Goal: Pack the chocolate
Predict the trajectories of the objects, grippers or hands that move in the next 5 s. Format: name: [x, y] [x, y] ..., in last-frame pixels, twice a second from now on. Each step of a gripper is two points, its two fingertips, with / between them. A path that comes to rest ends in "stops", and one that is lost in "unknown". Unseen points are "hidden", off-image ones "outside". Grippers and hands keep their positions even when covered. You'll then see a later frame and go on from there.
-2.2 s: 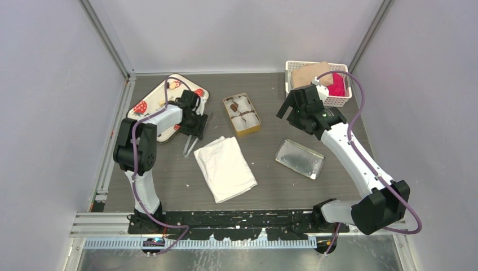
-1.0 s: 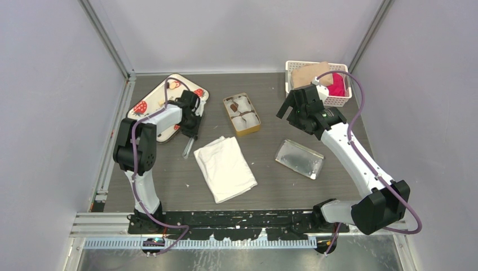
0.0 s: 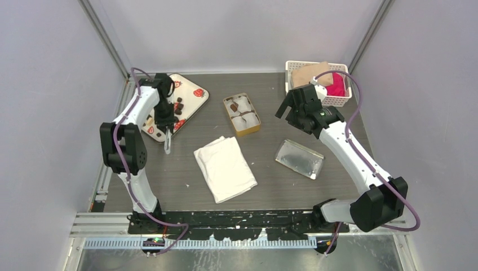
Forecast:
metal tongs: [168, 129] [171, 127] [173, 127] [174, 128] [175, 127] [176, 127] [174, 130] [172, 131] [172, 133] [173, 134] [180, 129]
robot's left gripper: [168, 134]/[171, 133] [171, 134]/[176, 133] [171, 135]/[178, 134] [172, 136]/[180, 134] [174, 134]/[182, 132] [176, 135]/[184, 133] [172, 138]/[180, 136] [173, 137]/[180, 135] [172, 139]/[179, 137] [172, 140]/[178, 139] [170, 134]/[176, 133]

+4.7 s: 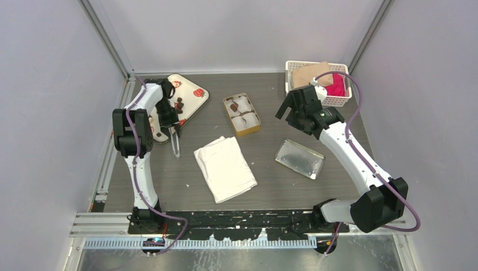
metal tongs: [173, 133] [186, 126] [209, 127] [223, 133] [226, 139] [228, 141] [228, 141] [228, 141] [228, 140] [227, 137] [225, 134]
robot's left gripper: [172, 139]/[178, 137] [172, 131]/[179, 130] [214, 123]/[220, 125] [219, 140]/[225, 142] [222, 144]/[228, 146] [225, 144]/[231, 145] stops
robot's right gripper: [280, 115]/[300, 126] [280, 115]/[300, 126] [286, 113]/[306, 124] stops

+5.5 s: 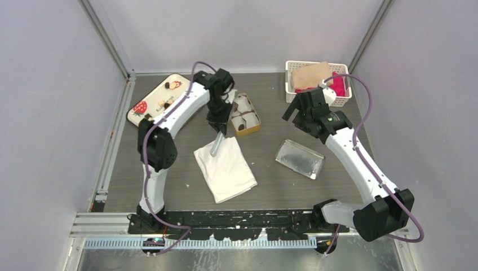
metal tongs: [223, 131] [197, 128] [178, 128] [179, 127] [180, 128] [181, 127] [181, 125] [182, 123] [182, 124] [180, 124] [186, 121]
robot's left gripper: [221, 133]/[223, 133] [178, 126]/[181, 126] [179, 132]/[182, 132] [179, 133]/[184, 131] [181, 134]/[187, 132] [183, 133]/[189, 130] [184, 134]/[191, 131] [183, 130]/[190, 126] stops

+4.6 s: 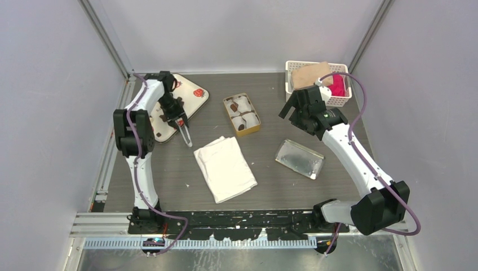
metal tongs: [180, 124] [190, 119] [211, 120] [233, 124] [236, 124] stops
robot's left gripper: [181, 130]/[187, 127] [186, 127]/[193, 125] [221, 122]/[228, 121] [232, 127]/[238, 126] [235, 126]/[241, 125] stops

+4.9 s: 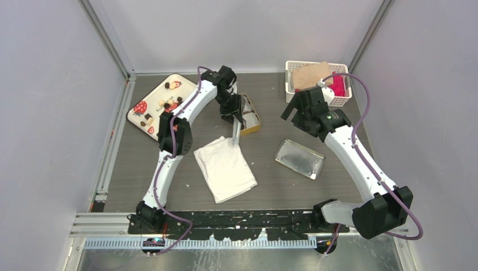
metal tongs: [237, 121] [235, 123] [235, 124] [226, 118] [195, 121] [179, 124] [178, 124] [180, 120] stops
robot's left gripper: [236, 124]/[242, 123] [233, 126]/[240, 124] [235, 125]/[238, 125] [227, 119]/[230, 119] [184, 122]/[187, 122] [176, 131]/[182, 131] [178, 133]/[185, 131] [179, 128]/[186, 126] stops

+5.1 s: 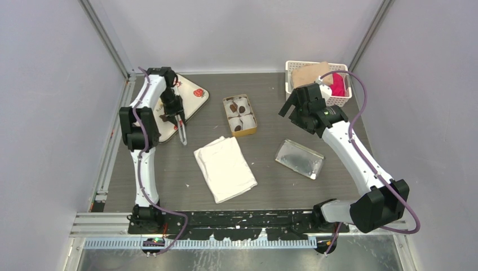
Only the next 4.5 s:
metal tongs: [178, 121] [179, 118] [180, 117] [181, 115] [181, 115] [180, 116] [182, 117] [204, 126] [231, 134] [235, 135]
robot's left gripper: [179, 127]/[184, 125] [180, 122]/[186, 120] [179, 123]/[188, 120] [182, 122]/[190, 119] [182, 121]/[189, 118] [183, 121]/[189, 118] [178, 121]/[185, 118] [207, 130]/[214, 130] [227, 134]/[233, 136] [232, 138]/[238, 140]

